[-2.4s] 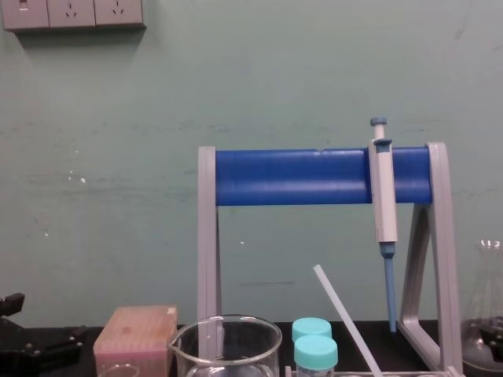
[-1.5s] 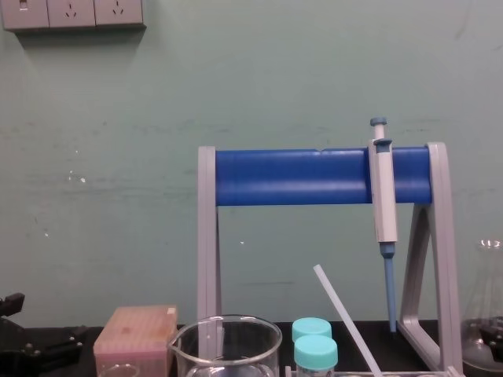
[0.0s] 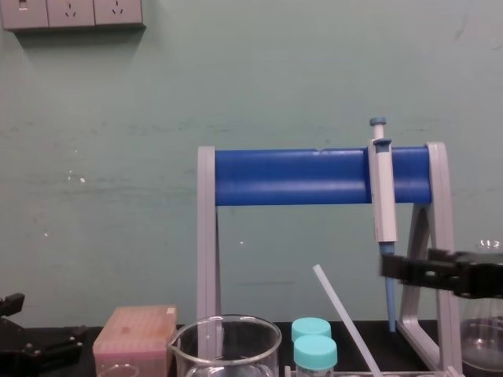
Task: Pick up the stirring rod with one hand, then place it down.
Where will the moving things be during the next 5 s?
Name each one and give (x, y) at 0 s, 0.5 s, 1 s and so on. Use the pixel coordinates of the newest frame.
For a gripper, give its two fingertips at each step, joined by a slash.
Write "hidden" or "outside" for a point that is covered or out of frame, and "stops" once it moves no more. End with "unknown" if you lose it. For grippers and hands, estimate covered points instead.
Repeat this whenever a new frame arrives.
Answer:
white translucent stirring rod: (376, 369) (376, 369) (376, 369) (376, 369) (376, 369) (376, 369) (375, 365) (377, 339) (390, 281) (414, 194) (431, 135)
right gripper: (384, 265)/(431, 258) (339, 285)/(384, 274) (295, 305)/(338, 291) (291, 306)/(333, 290) (289, 307)/(327, 291) (299, 303)/(317, 295) (307, 295)/(315, 291) (321, 261)/(328, 257) (345, 197)/(353, 193) (378, 108)/(385, 105) (400, 47)/(408, 44)

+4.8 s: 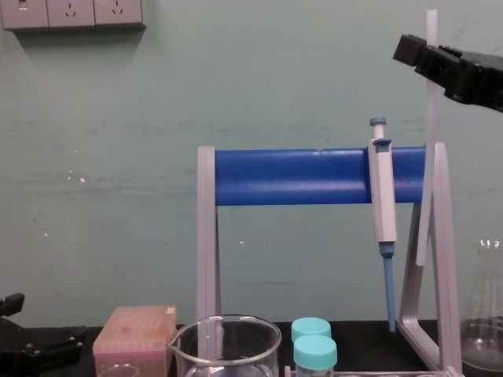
white translucent stirring rod: (429, 138) (434, 131) (435, 135) (436, 140) (434, 143) (431, 145) (427, 165) (422, 188) (413, 230) (401, 279) (386, 311)
right gripper: (398, 50)/(406, 46) (403, 42)/(411, 39) (404, 47)/(412, 43) (404, 52)/(411, 48) (402, 54)/(409, 50) (398, 57)/(406, 53) (391, 77)/(399, 73) (383, 101)/(391, 98) (374, 143)/(382, 140) (362, 193)/(370, 189) (345, 225)/(353, 222)

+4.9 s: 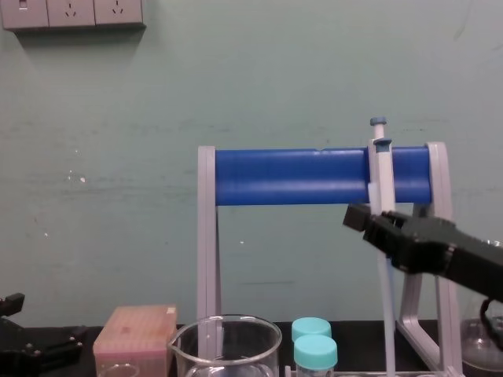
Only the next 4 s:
white translucent stirring rod: (387, 303) (383, 344) (384, 350) (382, 354) (377, 361) (376, 369) stops
right gripper: (347, 217)/(354, 214) (339, 260)/(347, 256) (339, 265)/(348, 262) (335, 269)/(350, 264) (325, 270)/(354, 260) (348, 279)/(388, 263) (419, 295)/(466, 276) (461, 316)/(485, 299) (497, 339)/(488, 325)

